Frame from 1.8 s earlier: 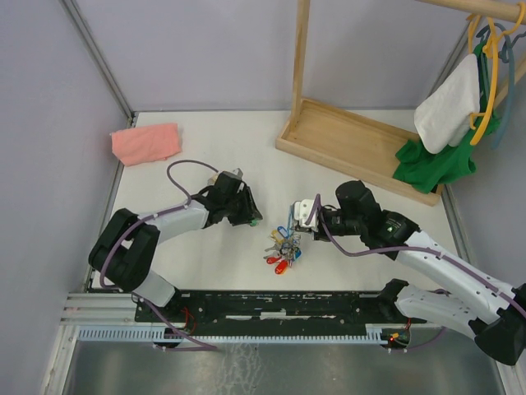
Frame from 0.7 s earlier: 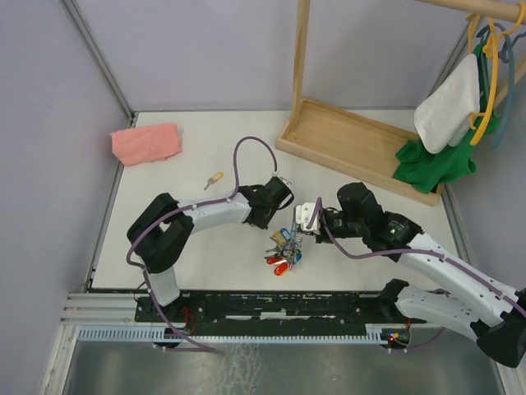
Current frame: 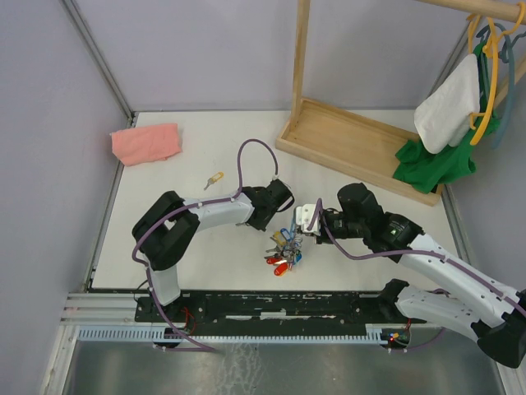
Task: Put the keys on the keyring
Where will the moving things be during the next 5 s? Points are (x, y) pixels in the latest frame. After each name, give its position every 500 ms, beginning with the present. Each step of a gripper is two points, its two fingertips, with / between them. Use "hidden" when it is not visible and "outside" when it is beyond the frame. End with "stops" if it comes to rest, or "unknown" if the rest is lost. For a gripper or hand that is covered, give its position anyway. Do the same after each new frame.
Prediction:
green-tagged key: (246, 224) (235, 227) (241, 240) (239, 235) (241, 236) (241, 236) (249, 225) (251, 218) stops
robot's left gripper: (254, 222)/(254, 222) (241, 218)/(241, 218) (236, 238)/(236, 238) (233, 228)/(233, 228) (220, 225)/(228, 217) (228, 246)/(240, 239) (244, 227)/(255, 220) (244, 208)/(256, 206) (245, 208)/(251, 213) stops

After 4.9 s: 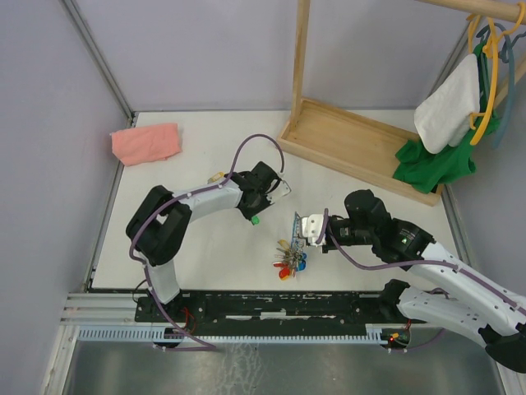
keyring with coloured keys: (292, 250) (292, 250) (292, 250) (292, 251) (292, 252) (287, 247) (284, 242) (283, 239) stops
green-tagged key: (253, 218) (254, 217) hidden hidden (260, 205) (262, 208) (266, 213) (271, 221) stops
robot's left gripper: (247, 211)/(249, 214) (247, 210)/(248, 212) (248, 212)/(248, 212) (249, 213)/(249, 213) (257, 201)/(257, 201) (259, 203)/(259, 203) (264, 210)/(264, 210) (272, 222)/(272, 222) stops
robot's right gripper: (298, 235)/(298, 235) (298, 235)/(298, 235) (298, 235)/(298, 235) (298, 236)/(298, 236) (297, 235)/(297, 235) (291, 225)/(291, 225) (287, 220)/(287, 220) (284, 217)/(284, 217) stops

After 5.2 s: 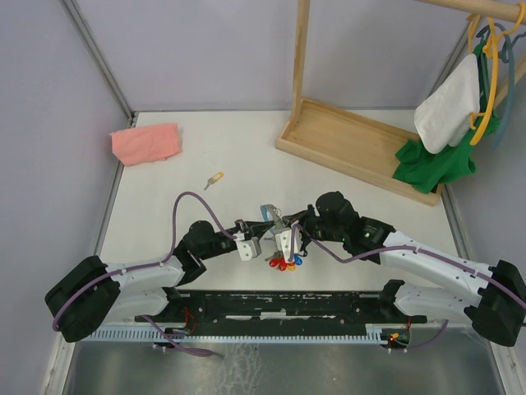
robot's left gripper: (275, 223)/(275, 223) (274, 222)/(274, 222) (273, 222)/(273, 222) (273, 222)/(273, 222) (273, 222)/(273, 222) (274, 223)/(274, 223) (275, 222)/(275, 222) (275, 223)/(275, 223) (272, 223)/(272, 223) (269, 220)/(270, 222) (256, 215)/(262, 227)

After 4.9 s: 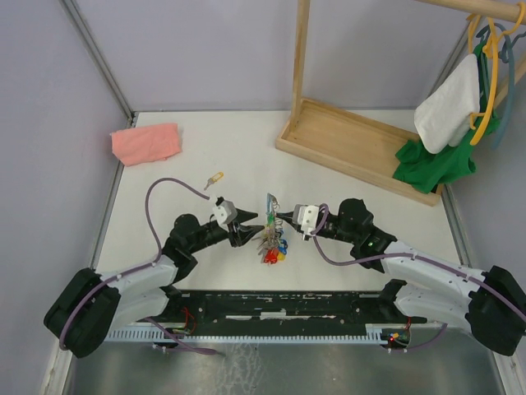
keyring with coloured keys: (272, 235) (274, 237) (275, 238) (274, 239) (274, 239) (275, 237) (269, 242) (261, 240) stops
green-tagged key: (270, 220) (270, 221) (270, 221) (269, 225) (272, 240) (270, 245) (264, 247) (258, 245) (258, 244) (258, 244) (264, 243)
robot's left gripper: (258, 215)/(264, 225) (260, 218)/(264, 232) (266, 215)/(270, 228) (271, 217)/(273, 225) (273, 221)/(274, 226) (273, 226)/(273, 227) (272, 225)/(272, 225) (271, 228)/(271, 228) (271, 226)/(271, 226) (271, 226)/(271, 226) (269, 218)/(270, 223)
robot's right gripper: (276, 214)/(276, 214) (276, 216)/(276, 216) (275, 217)/(275, 217) (275, 219)/(275, 219) (275, 219)/(275, 219) (275, 223)/(275, 223) (277, 225)/(276, 219) (275, 233)/(274, 225) (274, 234)/(274, 227) (274, 230)/(274, 228) (273, 223)/(273, 223)

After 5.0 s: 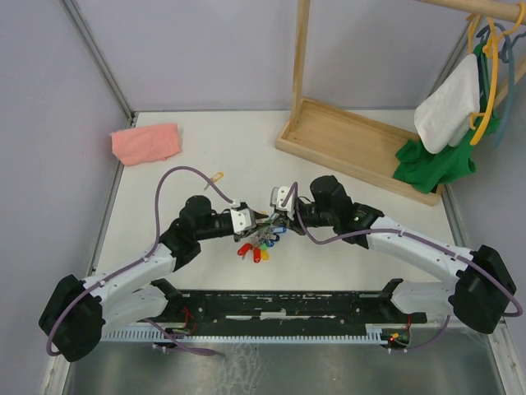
keyring with coloured keys: (263, 238) (269, 239) (271, 240) stops
green-tagged key: (264, 243) (267, 228) (268, 225) (269, 250) (270, 245) (270, 245) (270, 244) (273, 242) (277, 244) (276, 235) (273, 222)
robot's right gripper: (273, 223)/(273, 223) (275, 221)/(275, 221) (273, 221)/(273, 221) (272, 220)/(272, 220) (275, 219)/(276, 216) (274, 224)/(275, 218) (273, 223)/(273, 220) (275, 215)/(275, 215) (277, 215)/(277, 215) stops

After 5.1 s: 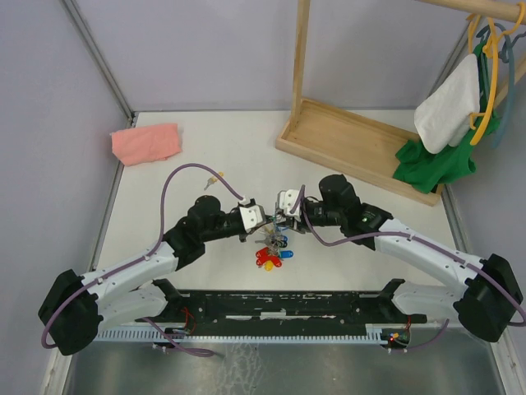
green-tagged key: (272, 219) (272, 219) (273, 219) (274, 227) (278, 248) (279, 249) (279, 249) (278, 245) (276, 233) (276, 223) (279, 223)
robot's left gripper: (273, 219)/(273, 219) (272, 219)/(272, 219) (268, 217)/(268, 217) (274, 218)/(274, 218) (272, 212)/(272, 212) (274, 219)/(274, 219) (274, 220)/(274, 220) (270, 216)/(270, 216) (274, 224)/(274, 224) (264, 223)/(270, 232) (265, 218)/(277, 233)
robot's right gripper: (278, 224)/(278, 213) (276, 225)/(276, 223) (276, 216)/(276, 216) (279, 213)/(279, 213) (280, 219)/(281, 212) (281, 224)/(282, 209) (279, 228)/(279, 222) (279, 216)/(279, 216) (280, 215)/(280, 215) (282, 212)/(282, 212) (283, 213)/(283, 213)

